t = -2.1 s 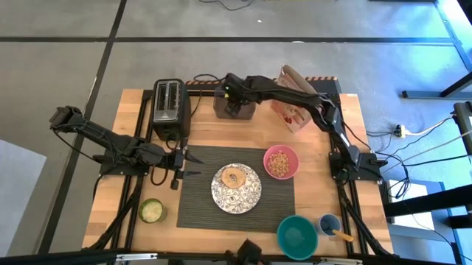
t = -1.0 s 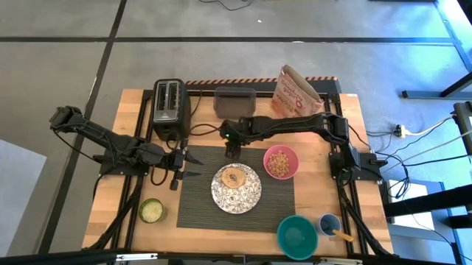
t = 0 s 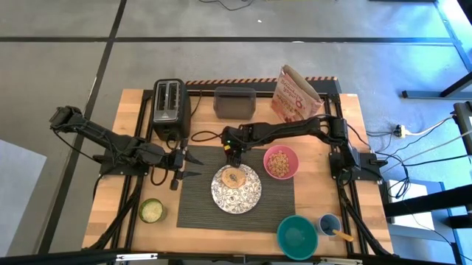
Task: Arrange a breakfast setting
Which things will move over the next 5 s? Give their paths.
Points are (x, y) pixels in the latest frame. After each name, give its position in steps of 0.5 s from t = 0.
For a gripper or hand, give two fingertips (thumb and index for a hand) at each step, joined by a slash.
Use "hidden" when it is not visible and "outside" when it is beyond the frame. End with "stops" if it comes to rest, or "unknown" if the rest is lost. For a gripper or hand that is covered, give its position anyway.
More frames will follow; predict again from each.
robot's right gripper: (229, 157)/(234, 144) (229, 157)/(235, 141) (245, 155)/(254, 138) (280, 173)/(293, 158) (300, 190)/(315, 179) (308, 202)/(323, 192) (328, 225)/(347, 219) (337, 241)/(358, 234) (340, 241)/(350, 237) (342, 239)/(346, 238) (345, 239)/(348, 238)

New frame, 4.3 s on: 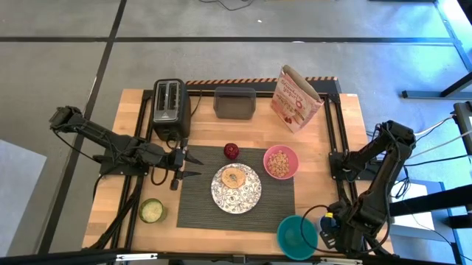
spoon with wooden handle: hidden hidden hidden (335, 215) (322, 188) (312, 170) stops
robot's right gripper: (341, 239)/(347, 237) (343, 239)/(347, 238) (350, 236)/(354, 235) (342, 222)/(345, 221) (324, 184)/(327, 183) (308, 181)/(311, 181) (305, 182)/(308, 182) (305, 182)/(308, 182) (304, 182)/(311, 181) (306, 181)/(313, 178) (319, 173)/(326, 170)

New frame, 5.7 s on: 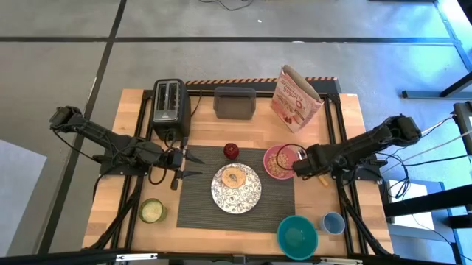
human hand: outside outside outside outside outside outside outside outside (42, 200)/(39, 211) (54, 145)/(52, 152) (62, 110)/(60, 116)
robot's left gripper: (205, 164)/(203, 173) (205, 164)/(203, 173) (204, 165)/(203, 173) (204, 164)/(203, 173) (204, 164)/(203, 173) (204, 164)/(203, 173) (203, 161)/(201, 170) (191, 152)/(189, 162) (189, 156)/(187, 165) (192, 157)/(190, 166) (192, 149)/(192, 154)
robot's right gripper: (320, 169)/(321, 169) (319, 167)/(319, 167) (312, 165)/(313, 165) (315, 166)/(316, 165) (311, 169)/(312, 168) (309, 169)/(310, 169) (304, 155)/(305, 155) (278, 140)/(278, 139) (288, 141)/(288, 140) (295, 141)/(295, 141) (294, 143)/(294, 143)

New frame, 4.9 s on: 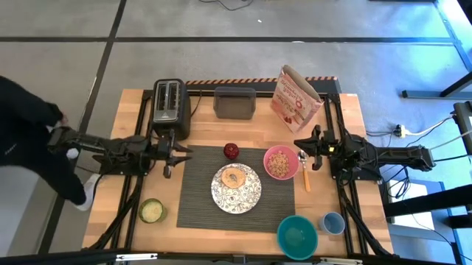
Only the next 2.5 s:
human hand: (66, 119)/(64, 125) (44, 77)/(41, 82) (23, 43)/(23, 50) outside outside outside
robot's left gripper: (193, 152)/(192, 158) (190, 143)/(190, 146) stops

